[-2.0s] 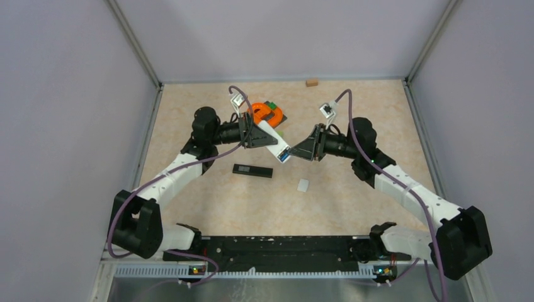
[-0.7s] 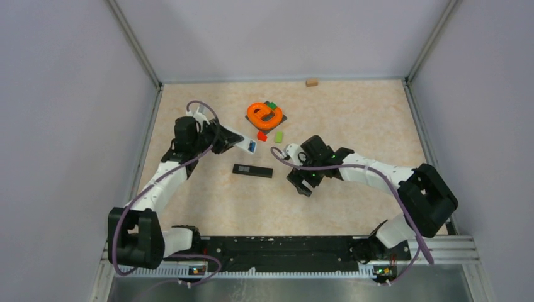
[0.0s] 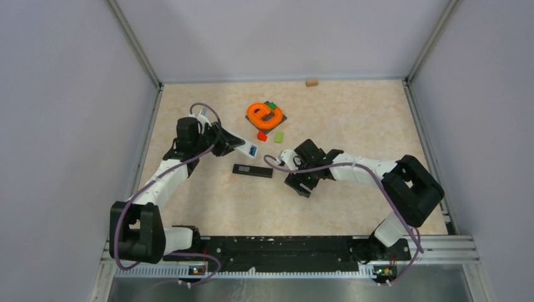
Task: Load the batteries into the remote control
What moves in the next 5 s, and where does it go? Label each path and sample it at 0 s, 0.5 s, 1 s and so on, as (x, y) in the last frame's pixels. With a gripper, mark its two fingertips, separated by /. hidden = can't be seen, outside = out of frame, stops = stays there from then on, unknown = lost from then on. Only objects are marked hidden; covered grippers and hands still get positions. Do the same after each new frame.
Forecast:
white remote control: (242, 145) (242, 145) (242, 145) (248, 147) (257, 149) (273, 156) stops
robot's left gripper: (242, 143)/(244, 141) (242, 143)/(243, 141) (242, 143)/(244, 141) (242, 142)/(244, 140) (257, 148)/(259, 147) (275, 155)/(277, 154) (276, 154)/(278, 153) stops
robot's right gripper: (300, 193)/(307, 178) (300, 191)/(306, 178) (302, 195)/(307, 182) (301, 191)/(306, 182) (298, 176)/(303, 166) (292, 173)/(298, 162) (288, 171)/(294, 161) stops

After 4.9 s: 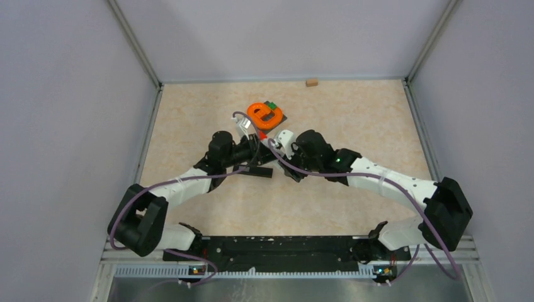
white remote control: (273, 155) (273, 156) (274, 157) (274, 157) (275, 157) (275, 148) (272, 140) (270, 136) (268, 130) (268, 125) (271, 128)
small white battery cover: hidden hidden hidden hidden (285, 168) (285, 157) (282, 149) (280, 143) (279, 138) (280, 132) hidden
robot's left gripper: (279, 156)/(281, 156) (280, 159)/(282, 159) (282, 160)/(283, 159) (280, 159)/(282, 157) (280, 158)/(280, 156) (275, 152)/(275, 150) (273, 139)/(274, 137) (272, 135)/(272, 133) (270, 129)/(270, 127) (273, 125)/(274, 123) (276, 126)/(277, 124)
robot's right gripper: (286, 172)/(292, 162) (285, 174)/(291, 165) (286, 176)/(293, 166) (283, 174)/(292, 163) (270, 171)/(286, 154) (277, 150)/(295, 141) (285, 143)/(298, 148) (285, 139)/(289, 142) (283, 134)/(285, 135) (282, 129)/(284, 130) (285, 129)/(288, 130)

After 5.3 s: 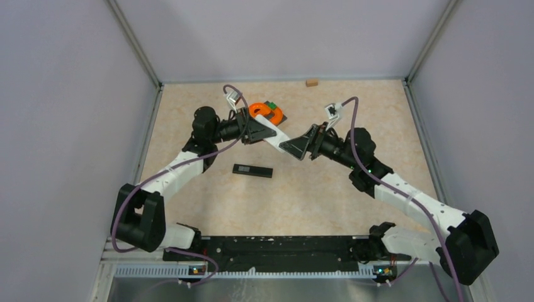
white remote control: (274, 134) (272, 131) (271, 127) (273, 128) (278, 142) (277, 145) (278, 138) hidden hidden (340, 155) (340, 155)
small white battery cover: hidden hidden (281, 136) (284, 138) (287, 154) (285, 158) (285, 152) hidden hidden hidden hidden
robot's left gripper: (276, 134)/(276, 132) (275, 133)/(275, 132) (274, 127)/(275, 127) (277, 127)/(278, 126) (283, 142)/(283, 141) (283, 145)/(283, 146) (280, 142)/(282, 146) (248, 136)/(265, 132) (233, 141)/(253, 136) (228, 139)/(250, 135) (210, 129)/(234, 125)
robot's right gripper: (280, 144)/(291, 140) (286, 147)/(289, 147) (282, 141)/(283, 141) (282, 136)/(285, 137) (290, 147)/(300, 140) (285, 155)/(289, 148) (281, 149)/(281, 148) (334, 144)/(336, 145) (350, 162)/(352, 162) (330, 160)/(350, 160) (360, 129)/(386, 139)

